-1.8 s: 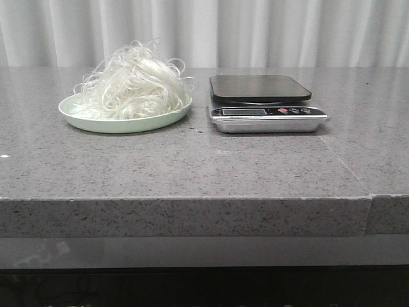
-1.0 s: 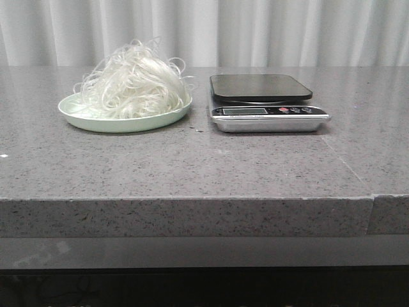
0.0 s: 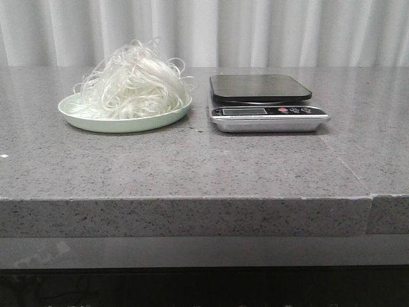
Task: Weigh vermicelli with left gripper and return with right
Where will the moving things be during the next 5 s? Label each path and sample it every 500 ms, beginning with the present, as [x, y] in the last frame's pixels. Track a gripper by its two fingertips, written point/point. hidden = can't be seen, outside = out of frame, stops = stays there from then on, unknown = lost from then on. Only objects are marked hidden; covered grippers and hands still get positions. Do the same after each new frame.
left gripper: outside outside outside [146, 27]/[88, 21] [156, 52]/[104, 44] [165, 83]/[127, 74] [154, 81]/[136, 74] outside outside outside outside

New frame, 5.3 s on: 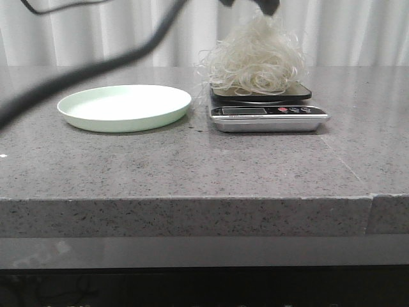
white vermicelli bundle: [256, 56] [256, 57] [256, 58] [256, 58] [256, 58] [256, 58] [257, 60] [259, 59] [259, 50] hidden [117, 53]
right gripper: outside outside outside outside outside outside outside [256, 56]/[282, 49] [254, 30]/[275, 23] outside [109, 65]/[129, 57]

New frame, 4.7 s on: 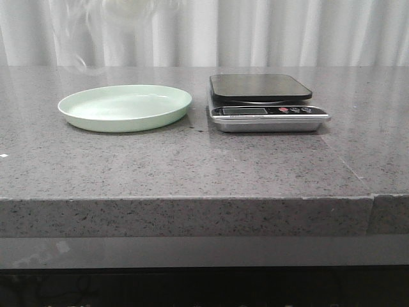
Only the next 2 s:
white vermicelli bundle: [123, 3] [114, 82] [116, 83] stops

